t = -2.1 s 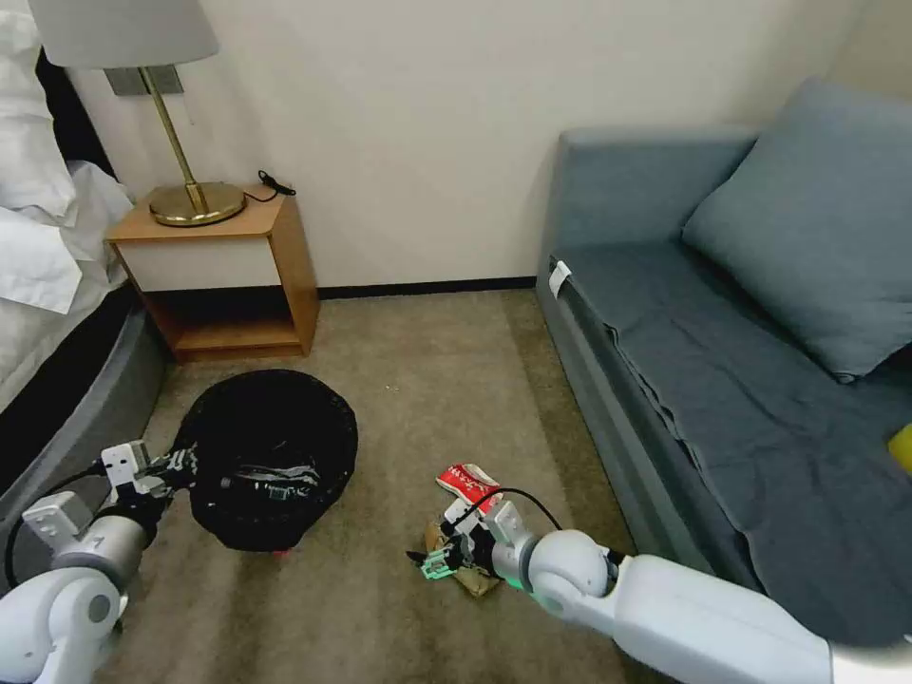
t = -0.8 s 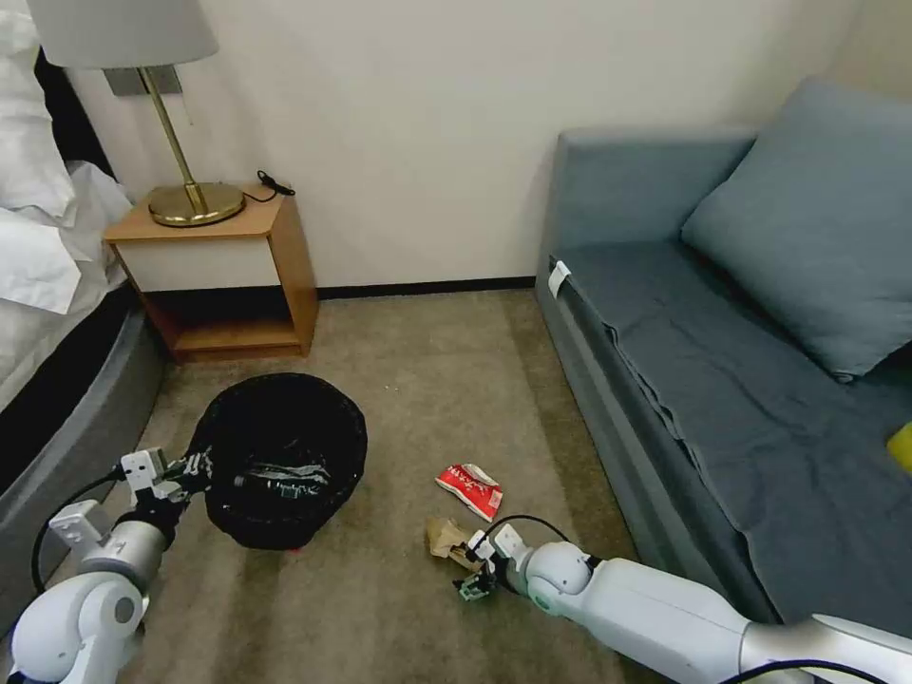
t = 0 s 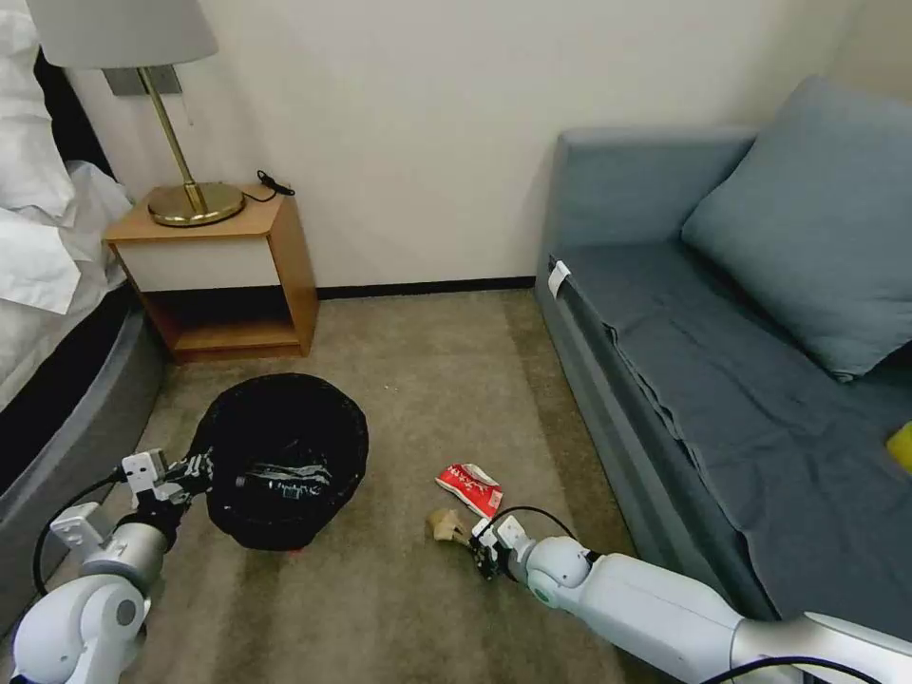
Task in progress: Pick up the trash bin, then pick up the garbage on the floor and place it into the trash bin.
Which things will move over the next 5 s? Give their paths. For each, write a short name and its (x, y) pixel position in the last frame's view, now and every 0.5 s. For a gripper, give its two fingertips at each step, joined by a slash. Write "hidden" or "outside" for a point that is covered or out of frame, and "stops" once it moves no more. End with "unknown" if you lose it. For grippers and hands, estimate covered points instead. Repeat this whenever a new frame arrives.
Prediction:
trash bin with black liner: (281, 462) (281, 466) (295, 473) (305, 474) (311, 474) (311, 472) (306, 470) (297, 467) (295, 466) (290, 466) (282, 466)
crumpled brown paper: (452, 532) (450, 453) (408, 361) (302, 411) (273, 446) (304, 480) (324, 503) (322, 500) (321, 498) (318, 496) (311, 496)
robot's left gripper: (210, 442)/(214, 441) (211, 444)/(215, 443) (229, 454)/(233, 453) (238, 450)/(242, 449) (241, 448)/(245, 447) (238, 449)/(241, 448) (235, 447)/(238, 445) (219, 443)/(222, 442) (218, 448)/(222, 446) (214, 447)/(217, 446) (209, 447)/(212, 446)
robot's right gripper: (475, 549)/(472, 552) (469, 484)/(469, 484) (411, 392)/(410, 392) (295, 434)/(294, 434) (305, 478)/(303, 481) (335, 463)/(307, 490) (381, 418)/(329, 459) (535, 397)/(475, 424) (596, 432)/(528, 455) (604, 433)/(532, 448) (614, 434)/(540, 443)

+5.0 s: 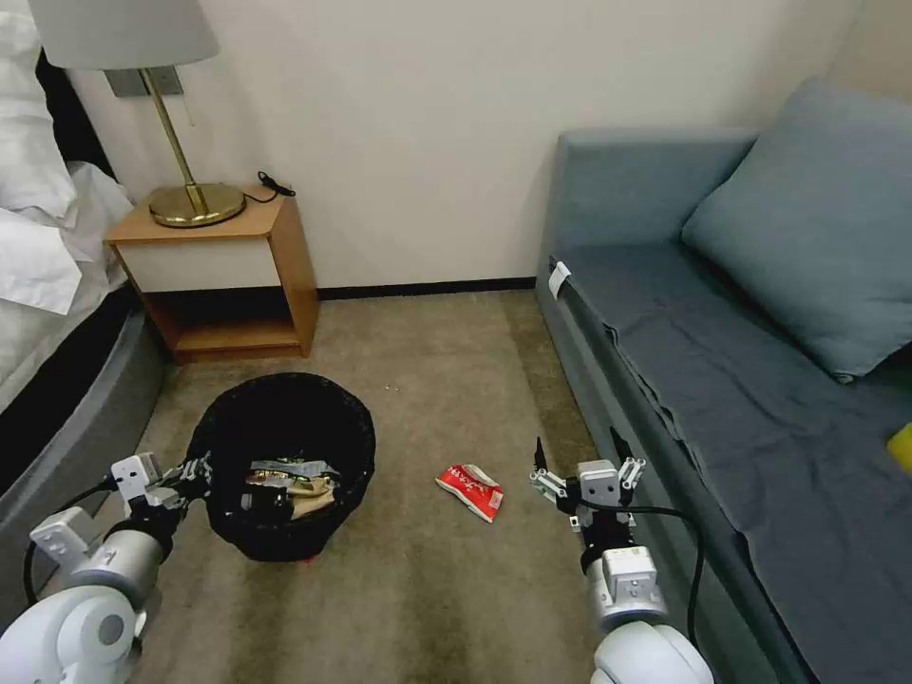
trash bin with black liner: (282, 466) (269, 465) (256, 463) (243, 458) (243, 457) (265, 460) stops
crumpled brown paper: (311, 496) (298, 494) (285, 492) (272, 489) (270, 489) (291, 493) stops
crushed red paper cup: (472, 490) (472, 504) (473, 517) (473, 545) (475, 559) (476, 561) (476, 561) (476, 561) (475, 560) (473, 554) (471, 545)
robot's left gripper: (209, 447)/(212, 446) (199, 446)/(203, 444) (181, 444)/(185, 442) (170, 439)/(174, 438) (162, 435)/(165, 434) (194, 438)/(197, 436) (217, 440)/(220, 439) (210, 446)/(213, 445) (193, 446)/(197, 445) stops
robot's right gripper: (614, 434)/(540, 443) (619, 431)/(545, 441) (619, 432)/(545, 442) (600, 434)/(529, 448) (565, 436)/(503, 461) (495, 457)/(454, 495) (475, 508)/(445, 552) (489, 516)/(464, 559) (496, 534)/(472, 576) (492, 534)/(471, 568) (483, 539)/(472, 556)

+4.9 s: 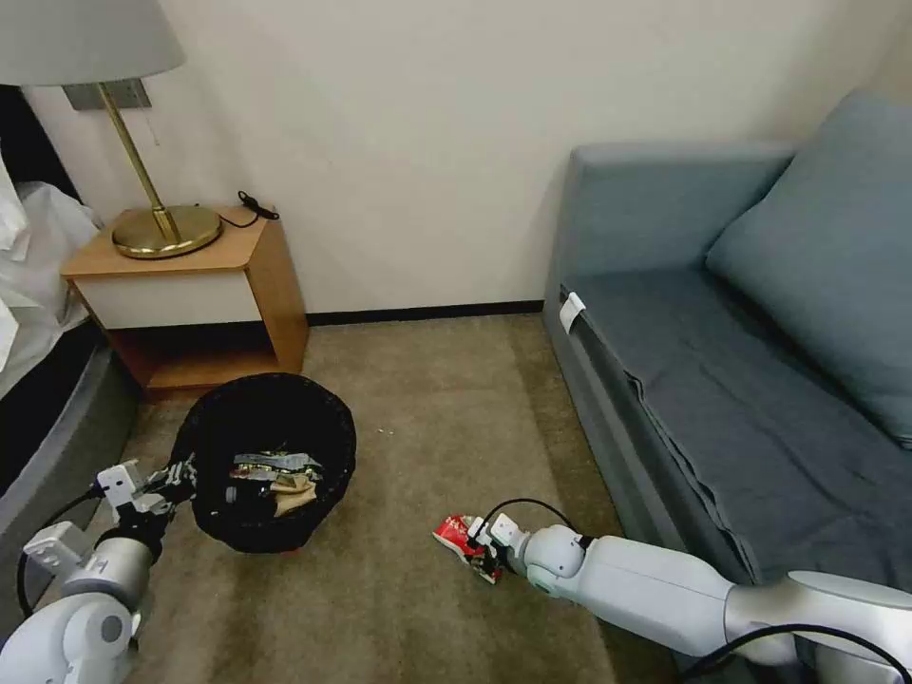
trash bin with black liner: (265, 462) (268, 460) (276, 469) (302, 476) (308, 476) (314, 477) (321, 477) (318, 491) (318, 504) stops
crumpled brown paper: (292, 493) (295, 492) (302, 499) (325, 507) (328, 507) (331, 507) (333, 507) (317, 517) (315, 528) stops
crushed red paper cup: (470, 547) (472, 534) (463, 479) (416, 361) (390, 392) (365, 424) (339, 456) (349, 490) (355, 500) stops
robot's left gripper: (192, 448)/(196, 446) (195, 445)/(198, 444) (206, 453)/(210, 451) (235, 458)/(238, 456) (254, 455)/(257, 453) (254, 457)/(257, 456) (251, 458)/(254, 457) (250, 472)/(253, 470) (255, 494)/(257, 492) (247, 496)/(268, 482) (214, 465)/(268, 450)
robot's right gripper: (485, 538)/(471, 560) (481, 530)/(480, 532) (472, 470)/(472, 470) (424, 356)/(424, 356) (303, 400)/(303, 400) (330, 447)/(329, 448) (342, 440)/(327, 464) (399, 354)/(356, 399) (461, 364)/(406, 407) (518, 374)/(461, 414) (564, 364)/(499, 396)

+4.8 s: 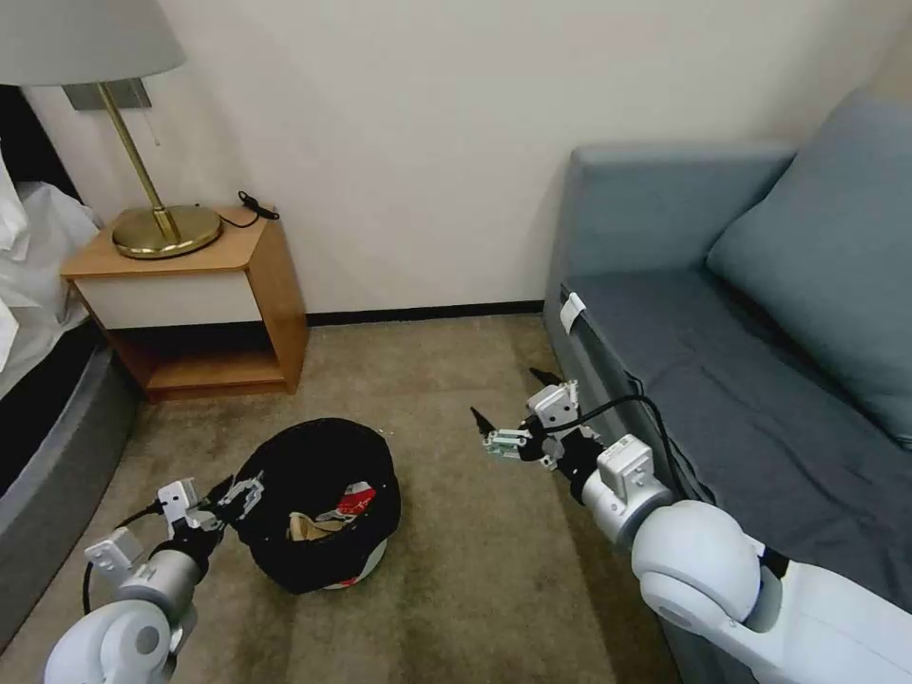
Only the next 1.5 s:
robot's left gripper: (229, 484)/(267, 466) (234, 438)/(296, 429) (275, 429)/(343, 427) (246, 443)/(320, 433)
robot's right gripper: (536, 372)/(476, 411) (617, 375)/(546, 395) (649, 413)/(571, 424) (632, 421)/(556, 428)

